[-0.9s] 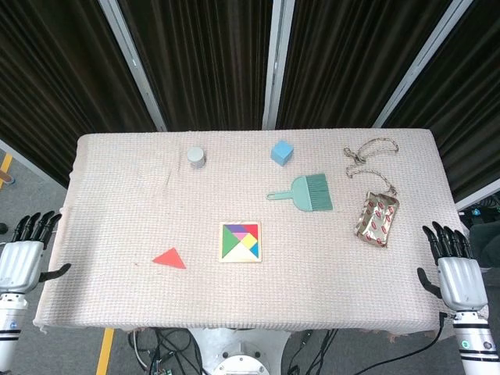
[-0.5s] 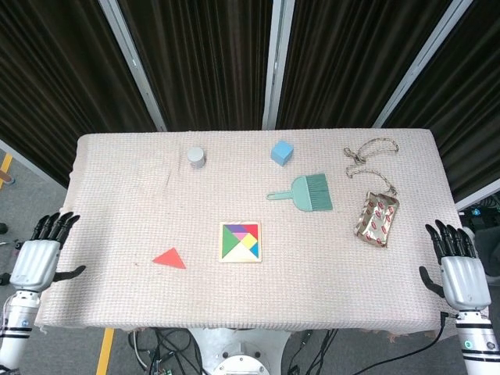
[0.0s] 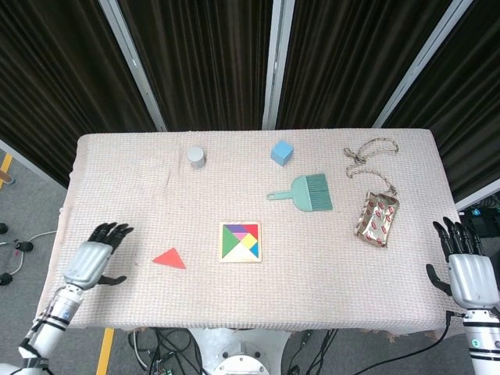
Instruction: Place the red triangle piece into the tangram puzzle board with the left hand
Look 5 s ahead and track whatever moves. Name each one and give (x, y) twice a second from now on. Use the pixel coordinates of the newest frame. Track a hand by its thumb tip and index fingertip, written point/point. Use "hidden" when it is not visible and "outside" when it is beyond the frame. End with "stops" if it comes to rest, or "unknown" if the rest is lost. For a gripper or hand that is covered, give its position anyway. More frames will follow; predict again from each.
red triangle piece: (170, 259) (170, 259) (170, 259) (170, 259) (170, 258) (171, 257) (173, 256) (184, 254) (205, 252) (227, 252) (236, 250)
left robot hand: (126, 277)/(133, 229) (158, 277)/(168, 236) (167, 272)/(177, 241) (167, 268)/(175, 243) (169, 265)/(177, 245) (170, 264)/(177, 244) (172, 263)/(177, 244) (183, 261)/(189, 241) (204, 259)/(209, 239) (224, 260)/(229, 240) (235, 258)/(238, 238)
right robot hand: (428, 265)/(434, 222) (434, 264)/(442, 221) (435, 264)/(444, 221) (435, 264)/(442, 222) (434, 265)/(441, 222) (434, 265)/(441, 222) (434, 264)/(441, 222) (436, 263)/(445, 220) (441, 262)/(452, 220) (447, 262)/(459, 219) (449, 262)/(461, 218)

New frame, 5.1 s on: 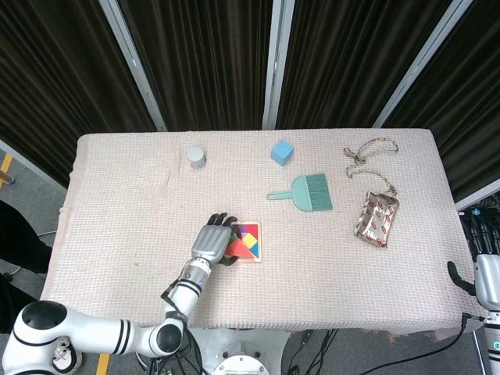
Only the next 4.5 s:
left robot hand: (237, 257)/(240, 237) (238, 259)/(241, 239) (239, 257)/(243, 237) (239, 255)/(245, 229) (224, 259)/(230, 235) (223, 266)/(229, 246) (225, 267)/(230, 250) (237, 266)/(246, 240) (241, 273)/(252, 250) (236, 267)/(245, 249)

